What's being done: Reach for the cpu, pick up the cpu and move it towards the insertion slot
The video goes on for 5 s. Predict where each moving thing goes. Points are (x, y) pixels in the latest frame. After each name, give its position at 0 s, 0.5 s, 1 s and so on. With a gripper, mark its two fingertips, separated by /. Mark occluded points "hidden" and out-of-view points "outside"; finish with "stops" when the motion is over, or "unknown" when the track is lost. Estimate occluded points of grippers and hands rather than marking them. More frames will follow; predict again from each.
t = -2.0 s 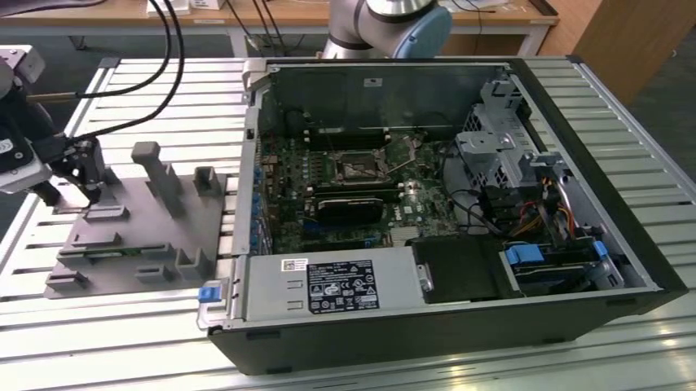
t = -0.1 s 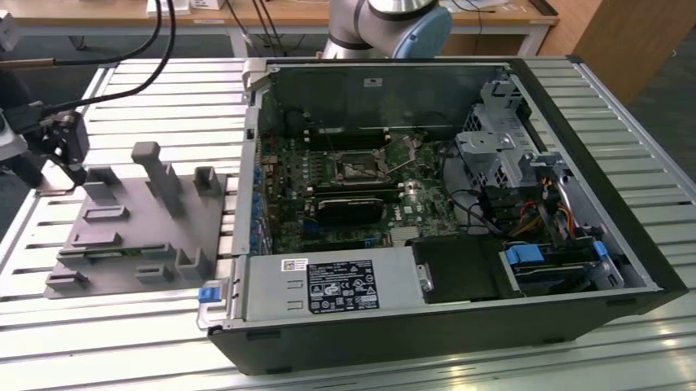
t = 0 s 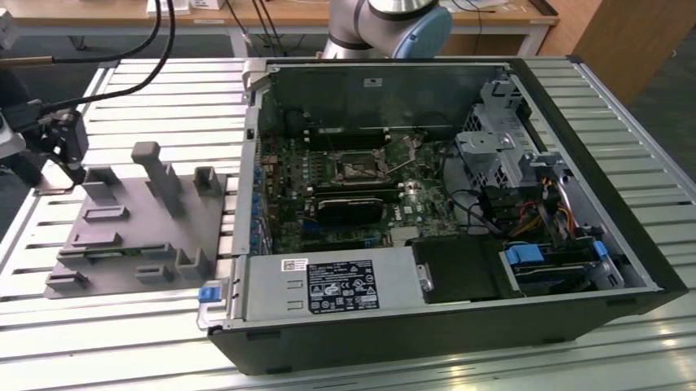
silver square CPU: (57, 177) (52, 173) (46, 168) (40, 163) (31, 155) (23, 146) (16, 138) (9, 128) (4, 119) (2, 111) (1, 107)
gripper: (79, 179)/(41, 182) (75, 174)/(36, 177) (69, 168)/(30, 170) (65, 162)/(24, 164) (58, 154)/(16, 157) (52, 146)/(9, 148) (45, 138)/(1, 140) (37, 129)/outside (29, 120)/outside (22, 111)/outside (17, 105)/outside

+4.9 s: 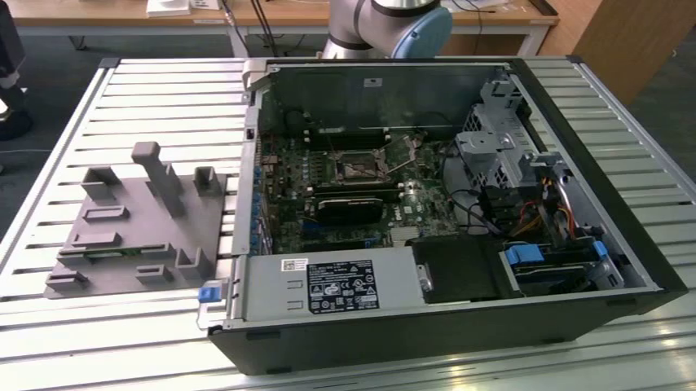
silver square CPU: (1, 108) (3, 106) (5, 105) (12, 104) (22, 104) (34, 103) (44, 103) (54, 103) (65, 102) (75, 102) (87, 102)
gripper: (17, 105)/outside (21, 105)/outside (31, 105)/outside (40, 105)/outside (52, 104)/(3, 106) (63, 104)/(15, 105) (74, 104)/(26, 105) (84, 104)/(36, 105) (93, 104)/(46, 104) (103, 103)/(56, 104) (114, 103)/(68, 104)

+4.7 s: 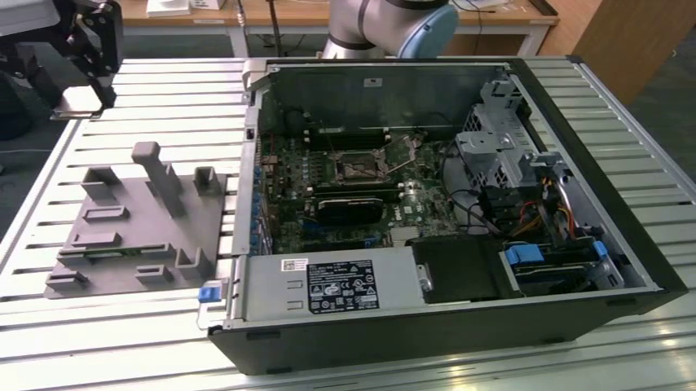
silver square CPU: (79, 102) (92, 102) (104, 101) (116, 101) (127, 100) (139, 100) (151, 100) (165, 100) (176, 100) (178, 101) (185, 101)
gripper: (107, 103)/(60, 104) (119, 103)/(72, 103) (131, 103)/(85, 103) (142, 103)/(96, 103) (153, 102)/(107, 102) (164, 102)/(119, 102) (177, 102)/(132, 102) (190, 102)/(145, 102) (201, 102)/(157, 102) (203, 103)/(159, 102) (207, 104)/(163, 104)

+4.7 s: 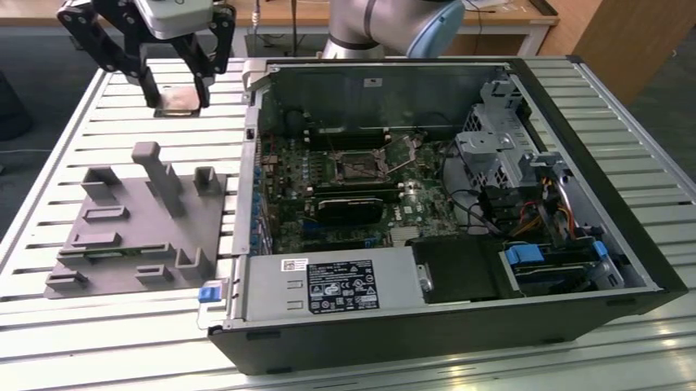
silver square CPU: (178, 101) (189, 100) (199, 99) (209, 99) (220, 98) (241, 99) (262, 99) (279, 98) (292, 95) (306, 93) (321, 91)
gripper: (203, 103)/(159, 103) (208, 106)/(165, 106) (212, 107)/(169, 108) (224, 102)/(182, 103) (242, 100)/(201, 101) (263, 101)/(222, 101) (283, 101)/(243, 102) (302, 101)/(263, 101) (313, 97)/(275, 98) (324, 94)/(287, 94) (338, 92)/(301, 93)

